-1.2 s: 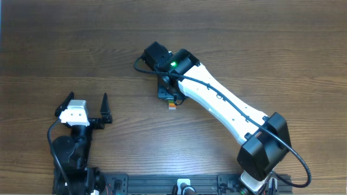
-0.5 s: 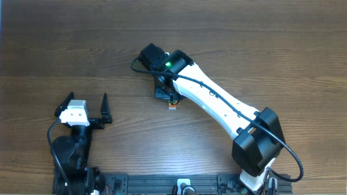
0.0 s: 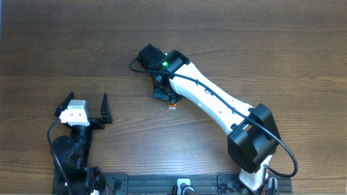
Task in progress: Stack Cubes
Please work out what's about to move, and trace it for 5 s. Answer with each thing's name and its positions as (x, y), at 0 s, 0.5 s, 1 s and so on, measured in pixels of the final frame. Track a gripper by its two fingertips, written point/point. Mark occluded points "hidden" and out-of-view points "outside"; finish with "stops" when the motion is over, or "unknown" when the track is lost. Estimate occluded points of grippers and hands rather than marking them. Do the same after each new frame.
robot's right gripper: (170, 95)/(173, 95) (165, 95)/(178, 95) (157, 93)/(184, 93) (182, 45)/(211, 45) (251, 49)/(284, 54) (244, 86)/(274, 89) (241, 94)/(271, 96) (240, 99)/(269, 100) stops

